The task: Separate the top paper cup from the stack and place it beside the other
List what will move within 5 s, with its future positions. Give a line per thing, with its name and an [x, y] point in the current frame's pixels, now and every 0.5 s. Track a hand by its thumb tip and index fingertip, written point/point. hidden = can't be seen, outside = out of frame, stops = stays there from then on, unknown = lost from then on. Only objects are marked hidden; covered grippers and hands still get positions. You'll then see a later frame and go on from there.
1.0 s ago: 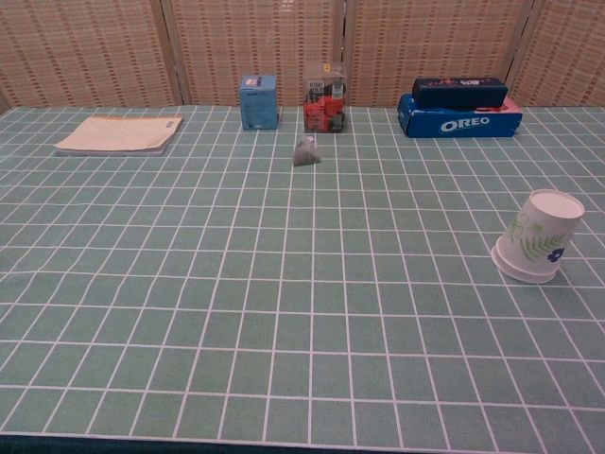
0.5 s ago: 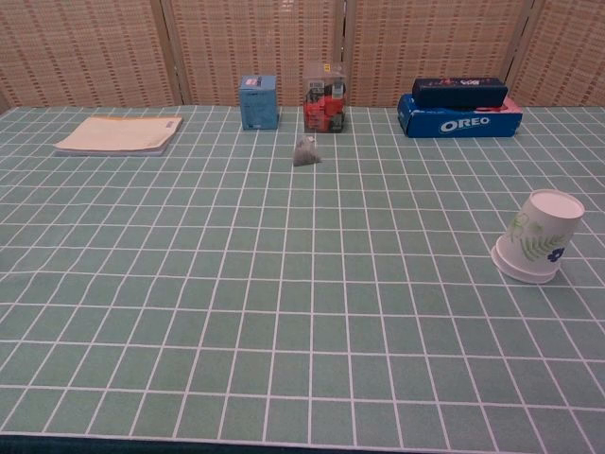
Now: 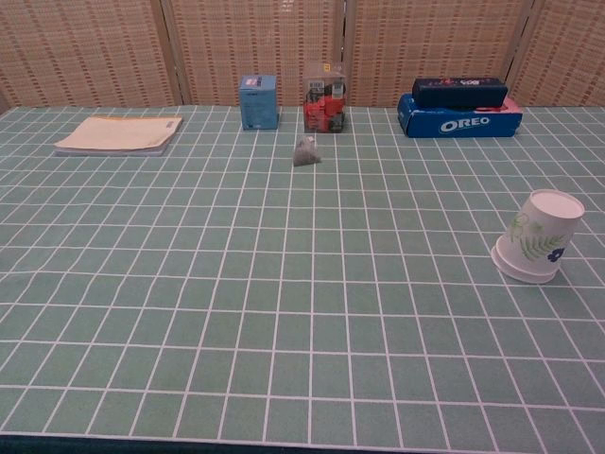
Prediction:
paper cup with green fern print: [540, 233] [540, 233] [540, 233] [540, 233] [540, 233] [540, 233] [537, 232] [538, 217] [553, 174] [588, 154] hidden
paper cup with blue flower print: [535, 241] [535, 241] [535, 241] [535, 241] [535, 241] [535, 241] [532, 239] [526, 237] stops
robot hand: outside [603, 189]/[566, 114] [603, 204]/[549, 133] [596, 219]/[535, 156] [584, 224]/[531, 170] [577, 227]/[531, 181] [570, 227]/[532, 191] [570, 211]/[535, 179] [592, 166]/[555, 132] outside outside

